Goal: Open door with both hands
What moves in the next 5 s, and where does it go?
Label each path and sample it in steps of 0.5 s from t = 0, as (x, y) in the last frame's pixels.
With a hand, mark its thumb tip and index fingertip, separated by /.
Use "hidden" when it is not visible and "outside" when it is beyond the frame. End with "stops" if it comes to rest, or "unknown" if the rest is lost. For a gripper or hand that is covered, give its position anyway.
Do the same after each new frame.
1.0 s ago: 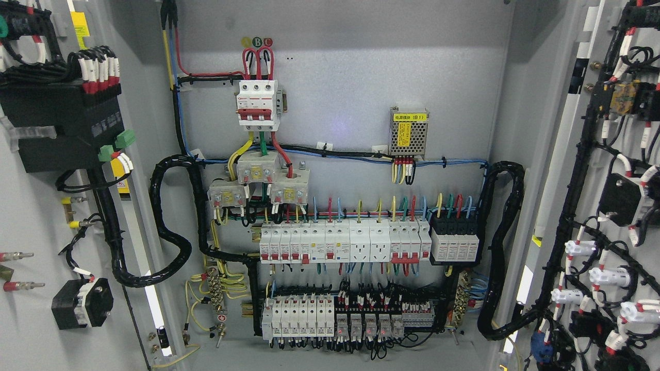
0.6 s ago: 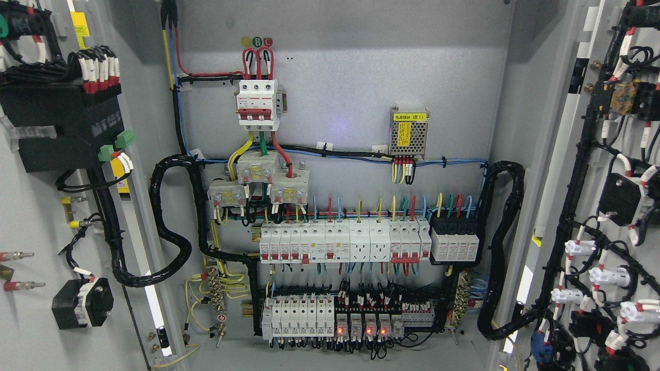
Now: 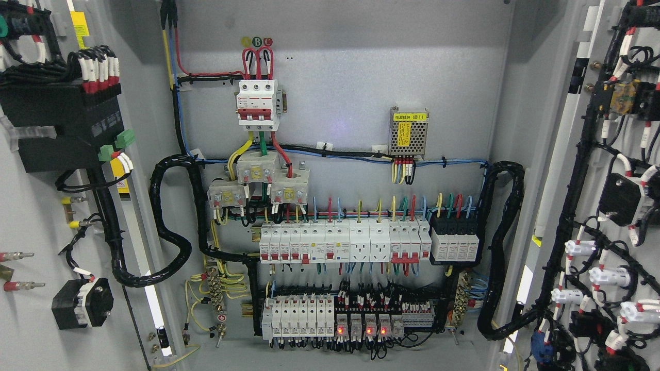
grey cabinet door with black meter: (58, 204) (58, 204) (58, 204) (55, 208) (53, 212) (51, 216) (49, 219) stops
left robot hand: outside outside outside outside outside (23, 370)/(40, 363) (3, 369)/(20, 358) outside outside outside outside

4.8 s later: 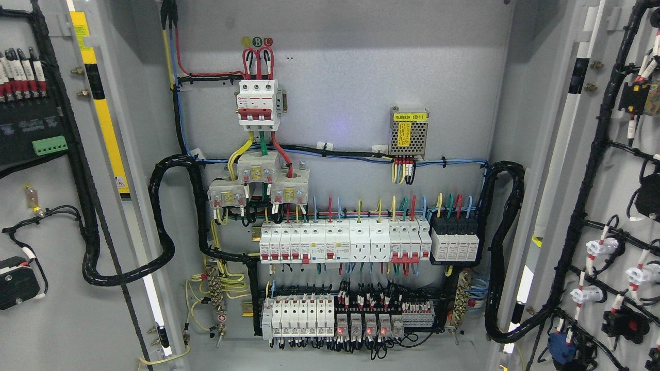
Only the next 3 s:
left robot hand: outside (0, 369)/(4, 352) (52, 365)/(49, 355) (116, 361)/(106, 359) outside outside outside

